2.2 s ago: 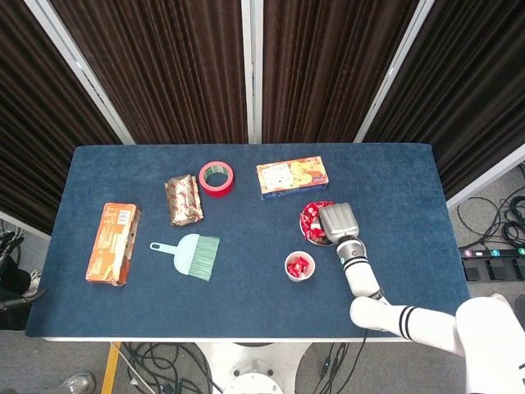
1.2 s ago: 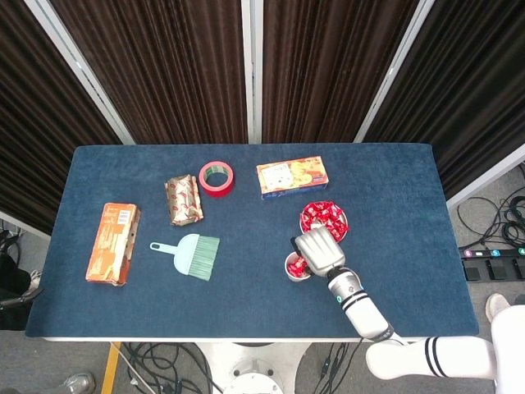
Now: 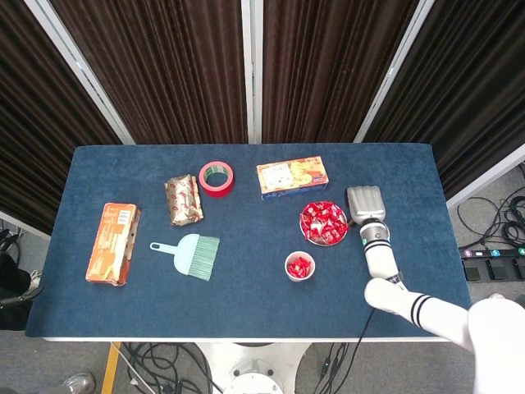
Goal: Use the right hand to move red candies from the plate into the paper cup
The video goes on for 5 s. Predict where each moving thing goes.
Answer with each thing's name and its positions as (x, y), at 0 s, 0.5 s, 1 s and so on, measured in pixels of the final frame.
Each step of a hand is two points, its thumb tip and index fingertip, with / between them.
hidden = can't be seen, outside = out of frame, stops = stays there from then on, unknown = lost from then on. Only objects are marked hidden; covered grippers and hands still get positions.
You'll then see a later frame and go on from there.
red wrapped candy: (336, 213) (336, 213) (336, 214) (334, 215) (333, 215) (332, 216) (331, 217) (332, 217) (327, 218) (312, 232) (303, 257)
right robot hand: (348, 226)/(347, 205) (341, 222)/(339, 206) (338, 222)/(337, 208) (337, 222)/(336, 209) (336, 222)/(335, 210) (334, 221)/(333, 210) (332, 221)/(331, 210) (334, 221)/(332, 210) (329, 222)/(325, 211) (313, 237)/(308, 224) (306, 262)/(301, 249)

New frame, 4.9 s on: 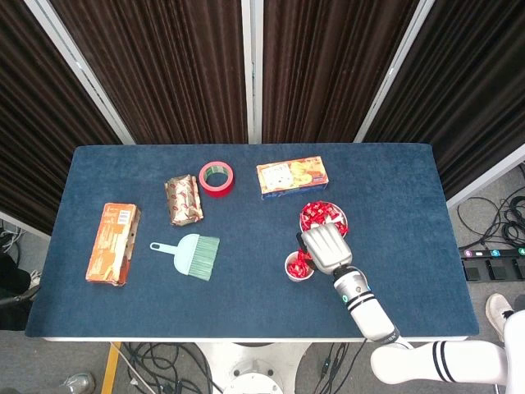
red wrapped candy: (304, 255) (299, 263) stops
red wrapped candy: (311, 211) (311, 211) (311, 211) (311, 211) (311, 211) (311, 211) (311, 211) (310, 211) (310, 210) (303, 215) (304, 241)
right robot hand: (307, 260)/(302, 249) (304, 269)/(296, 250) (318, 251)/(312, 233) (333, 233)/(328, 215) (325, 228)/(321, 211) (323, 222)/(320, 205) (316, 221)/(315, 205) (314, 218)/(313, 206) (312, 216)/(311, 205) (305, 221)/(303, 210) (306, 248)/(302, 235)

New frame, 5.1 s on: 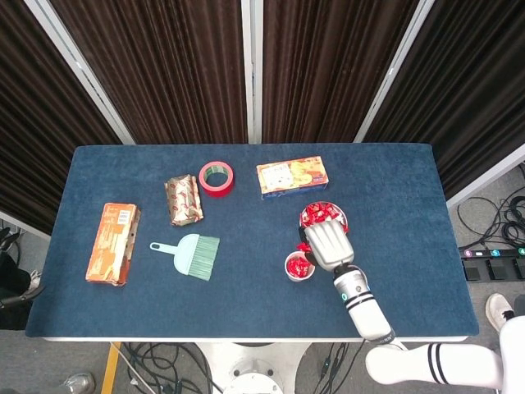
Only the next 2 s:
red wrapped candy: (304, 247) (304, 258) (298, 263) stops
right robot hand: (307, 254)/(303, 241) (307, 263)/(302, 250) (314, 253)/(310, 236) (361, 220)/(361, 198) (416, 241)/(416, 201)
left robot hand: (44, 286)/(19, 235) (44, 286)/(19, 235) (45, 284)/(20, 232) (50, 282)/(25, 228) (54, 279)/(30, 225)

